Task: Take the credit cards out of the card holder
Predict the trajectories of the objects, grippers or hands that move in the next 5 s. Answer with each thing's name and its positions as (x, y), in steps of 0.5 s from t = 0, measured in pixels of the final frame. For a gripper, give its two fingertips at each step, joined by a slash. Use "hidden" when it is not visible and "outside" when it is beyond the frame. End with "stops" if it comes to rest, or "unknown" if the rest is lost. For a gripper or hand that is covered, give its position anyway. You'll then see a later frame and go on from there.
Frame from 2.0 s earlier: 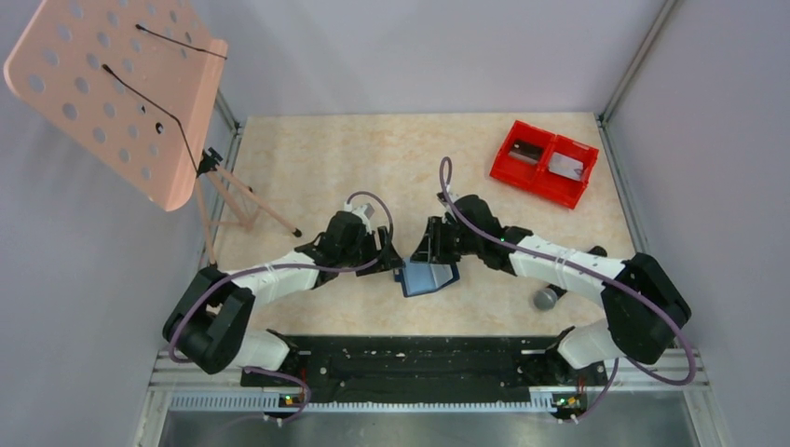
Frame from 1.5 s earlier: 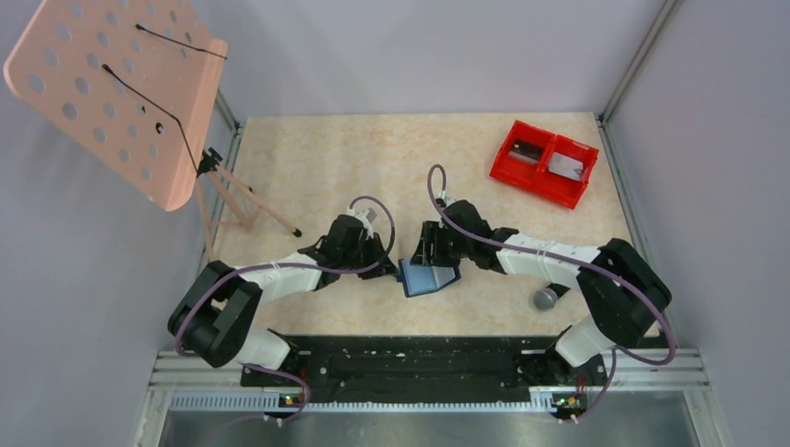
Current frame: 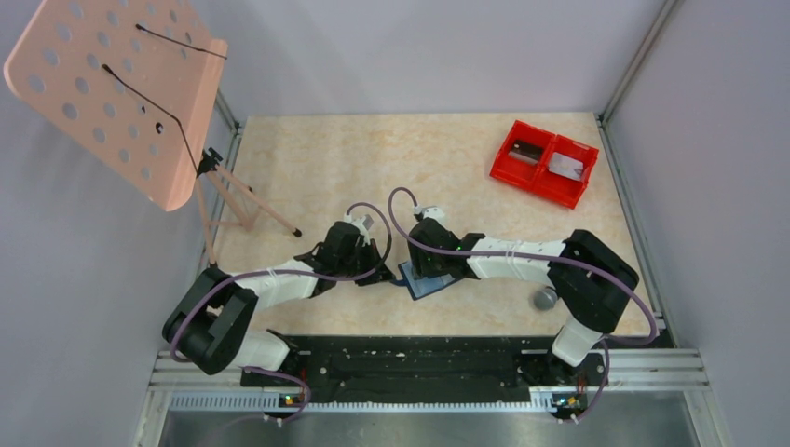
robot's right gripper: (416, 270)/(433, 266) (415, 271)/(436, 266) (423, 270)/(434, 267) (429, 264)/(437, 262) (446, 258)/(453, 257) (448, 254)/(457, 253) (426, 247)/(440, 245) (416, 267)/(434, 264) (412, 276)/(434, 271) stops

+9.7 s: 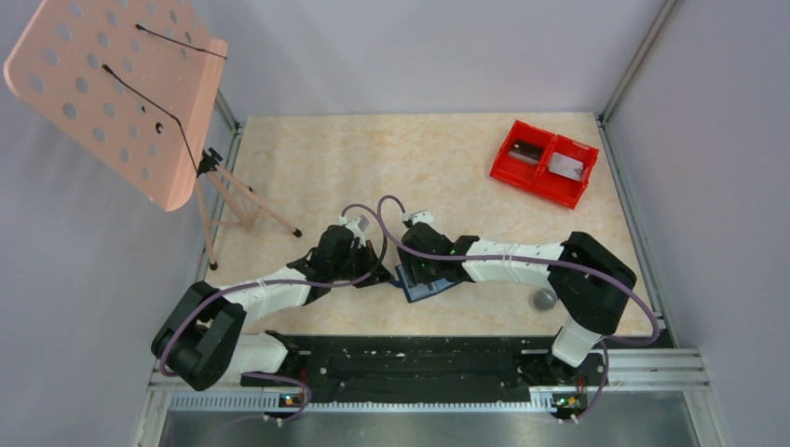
robot's left gripper: (393, 278)/(393, 278) (393, 278)/(393, 278) (393, 278)/(393, 278) (392, 277)/(392, 277) (388, 278)/(388, 278) (385, 274)/(385, 273) (391, 262)/(395, 261) (398, 277)/(398, 277) stops
robot's right gripper: (408, 278)/(428, 271) (410, 278)/(429, 271) (418, 276)/(436, 269) (424, 272)/(443, 266) (446, 266)/(465, 261) (443, 263)/(455, 260) (430, 268)/(436, 267) (425, 275)/(430, 275) (423, 276)/(428, 276) (425, 278)/(425, 278) (433, 278)/(433, 278)

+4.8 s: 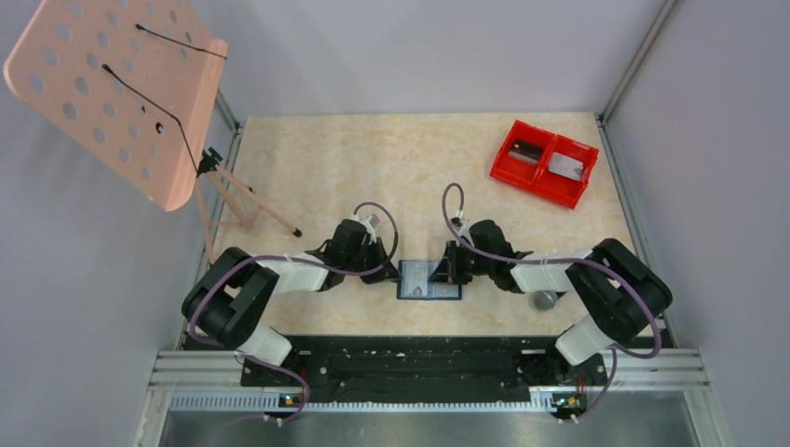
silver credit card: (417, 279) (418, 279) (418, 279) (418, 279) (417, 279) (422, 280) (430, 280) stops
robot's right gripper: (429, 279)/(429, 279) (430, 276)/(432, 277) (426, 276)/(430, 277) (424, 275)/(428, 276) (426, 276)/(426, 276) (431, 276)/(432, 276) (440, 276)/(440, 276) (448, 273)/(448, 273) (443, 276)/(444, 276) (438, 272)/(440, 273) (437, 271)/(437, 272)

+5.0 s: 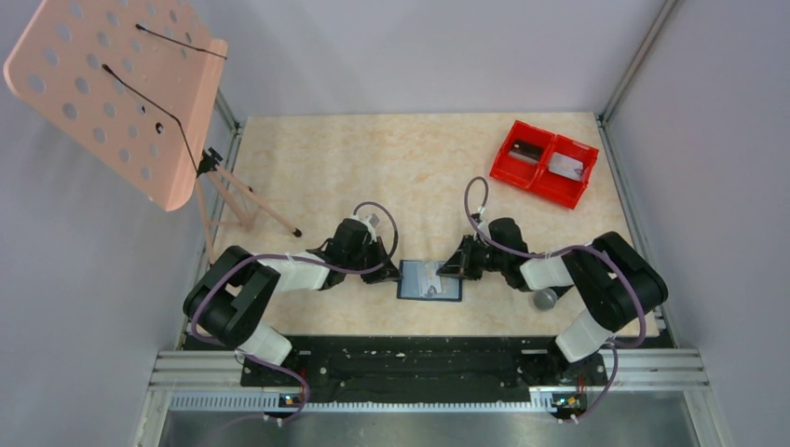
silver credit card: (432, 279) (445, 265) (439, 263) (433, 262) (429, 267) (425, 250) (421, 233) (420, 228) (419, 226) (417, 226) (429, 216)
robot's left gripper: (401, 277)/(401, 277) (399, 279)/(399, 279) (399, 250)/(410, 248) (407, 253)/(417, 253) (420, 256)/(420, 256) (413, 240)/(413, 240) (409, 227)/(409, 227) (405, 224)/(405, 224) (405, 222)/(405, 222) (402, 221)/(402, 221) (399, 234)/(408, 224)
robot's right gripper: (437, 271)/(437, 271) (454, 255)/(454, 255) (448, 246)/(448, 246) (438, 254)/(438, 254) (432, 254)/(434, 254) (433, 235)/(443, 242) (431, 229)/(436, 235) (428, 229)/(429, 231) (428, 228)/(429, 229) (429, 228)/(429, 229) (435, 223)/(435, 223)

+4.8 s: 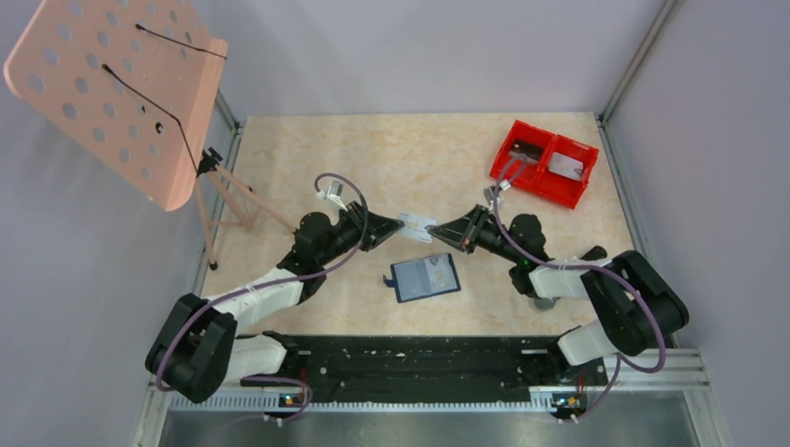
silver credit card: (416, 226) (462, 199) (549, 168) (559, 172) (563, 169) (569, 169) (569, 172) (565, 177) stops
robot's left gripper: (401, 224)/(403, 222) (391, 243)/(405, 234) (366, 229)/(388, 229) (330, 226)/(356, 228) (321, 224)/(347, 225) stops
robot's right gripper: (429, 229)/(429, 229) (470, 193)/(470, 193) (552, 154)/(552, 154) (566, 176)/(567, 176) (569, 162)/(569, 162) (575, 163)/(575, 163) (574, 167)/(574, 167) (574, 170)/(574, 170) (575, 165)/(575, 165) (579, 151)/(579, 151) (583, 154)/(583, 154)

